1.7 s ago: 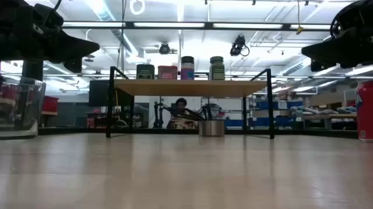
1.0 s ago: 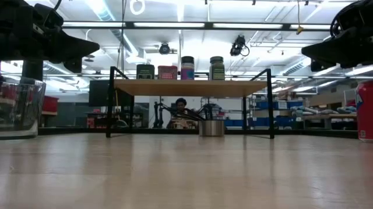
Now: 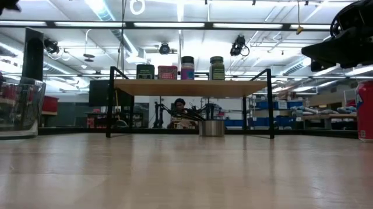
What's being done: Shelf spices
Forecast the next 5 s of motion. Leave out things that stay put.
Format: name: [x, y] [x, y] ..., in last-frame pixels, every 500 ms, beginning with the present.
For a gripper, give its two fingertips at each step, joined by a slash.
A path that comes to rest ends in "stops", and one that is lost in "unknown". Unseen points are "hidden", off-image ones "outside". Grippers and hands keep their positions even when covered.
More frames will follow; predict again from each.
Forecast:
robot's left gripper: outside outside [156, 35]/[160, 38] [154, 21]/[158, 28] outside [146, 4]/[151, 6] [149, 37]/[150, 38] [144, 57]/[144, 57] [141, 56]/[141, 58] [148, 57]/[147, 54] [147, 63]/[145, 60]
robot's right gripper: [303, 54]/[302, 54] [303, 54]/[302, 54] [303, 54]/[302, 54] [303, 54]/[302, 54] [301, 2]/[300, 3] outside outside outside stops

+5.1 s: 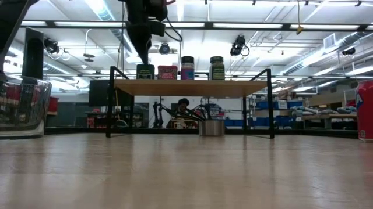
dark green black pepper tin: [145, 74] [145, 74] [145, 74] [145, 74] [146, 74] [149, 68] [149, 54] [149, 38] [138, 58] [122, 106] [120, 119]
robot's left gripper: [146, 66]/[144, 63] [145, 70]/[144, 69] [148, 70]/[147, 69] [144, 75]/[143, 73] [145, 80]/[145, 79] [147, 73]/[146, 71] [153, 54]/[152, 52] [155, 31]/[153, 25] [129, 66]/[125, 63] [119, 115]/[114, 115] [120, 122]/[115, 122]

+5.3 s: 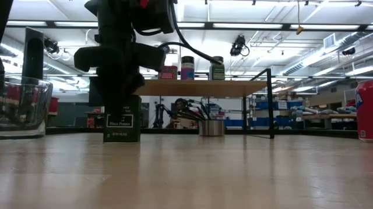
green oregano jar: [217, 71] [217, 71] [217, 71] [217, 71] [217, 71] [217, 71] [218, 70] [224, 67] [231, 64] [236, 81] [236, 112]
robot's left gripper: [125, 121]/[118, 121] [148, 76]/[144, 71] [152, 7]/outside [149, 7]/[155, 1] [147, 10]/[153, 5] [147, 10]/[153, 5] [146, 12]/[152, 6] [143, 15]/[150, 10] [143, 14]/[150, 8] stops
robot's right gripper: outside outside [219, 23]/[226, 26] [211, 49]/[222, 53] [211, 55]/[223, 59] [206, 64]/[218, 69] [207, 62]/[215, 65] [215, 38]/[222, 43] [228, 17]/[235, 25] [220, 69]/[232, 74] [218, 93]/[233, 96]

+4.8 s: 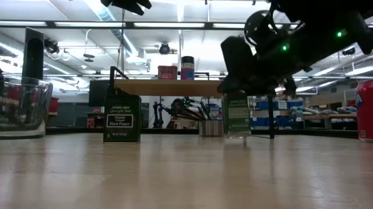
red patterned spice tin: [168, 75] [168, 75] [168, 75] [168, 75] [168, 75] [168, 75] [168, 75] [168, 74] [168, 73] [163, 89] [154, 114]
robot's left gripper: [143, 13]/[150, 7] [143, 13]/[150, 7] [147, 19]/[154, 16] [162, 26]/[169, 28] [162, 36]/[165, 34] [164, 67]/[165, 66] [167, 75]/[168, 74] [169, 75]/[170, 72] [168, 65]/[169, 63] [169, 45]/[169, 43] [167, 44]/[167, 40]
robot's right gripper: [219, 91]/[233, 94] [208, 82]/[227, 86] [199, 28]/[216, 31] outside outside outside outside stops

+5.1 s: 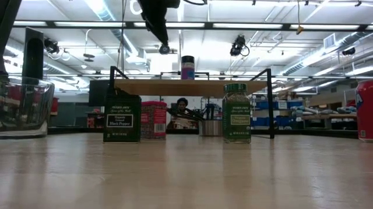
purple-label garlic powder bottle: [188, 71] [188, 71] [188, 71] [188, 71] [188, 71] [188, 71] [188, 69] [189, 67] [190, 66] [192, 61] [196, 44]
robot's left gripper: [165, 44]/[166, 40] [181, 42]/[184, 41] [183, 49]/[186, 43] [187, 59]/[192, 55] [188, 69]/[193, 64] [190, 68]/[195, 64] [191, 68]/[194, 65] [192, 67]/[195, 63] [192, 58]/[196, 53] [192, 52]/[195, 46] [199, 30]/[201, 22]

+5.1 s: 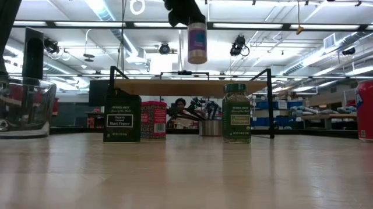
purple-label garlic powder bottle: [197, 40] [199, 26] [199, 11] [197, 4] [202, 27] [197, 85] [192, 113] [193, 113] stops
robot's left gripper: [199, 26]/[201, 18] [203, 9]/outside outside outside [212, 2]/outside [201, 69]/[206, 65] [196, 93]/[201, 90] [199, 90]/[206, 86] [189, 13]/[198, 4] outside [134, 66]/[134, 59]

